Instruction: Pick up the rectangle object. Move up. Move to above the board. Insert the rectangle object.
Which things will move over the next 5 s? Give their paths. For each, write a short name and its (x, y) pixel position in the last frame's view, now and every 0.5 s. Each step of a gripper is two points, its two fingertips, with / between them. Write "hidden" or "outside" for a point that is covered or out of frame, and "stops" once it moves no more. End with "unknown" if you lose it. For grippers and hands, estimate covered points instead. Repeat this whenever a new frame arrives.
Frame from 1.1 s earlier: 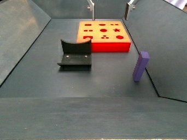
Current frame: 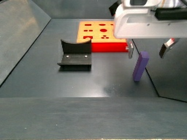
purple rectangular block: (141, 66) (141, 66) (142, 66) (140, 64) (143, 58) (148, 47) (156, 27) (147, 10) (135, 1) hidden hidden
gripper: (132, 56)/(159, 56) (129, 63)/(156, 63) (135, 62)/(147, 62) (133, 60)/(145, 60) (135, 54)/(148, 54) (140, 42)/(154, 42) (148, 23)/(162, 22) (142, 1)/(156, 0) outside outside outside

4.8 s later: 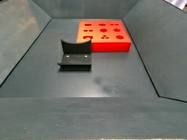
purple rectangular block: hidden hidden hidden hidden hidden (97, 0) (94, 2) (89, 5) (86, 9) (87, 13) (87, 15)
gripper: outside outside outside outside outside outside outside outside (87, 4)/(86, 6) (87, 9)/(87, 11) (87, 14)/(88, 17)

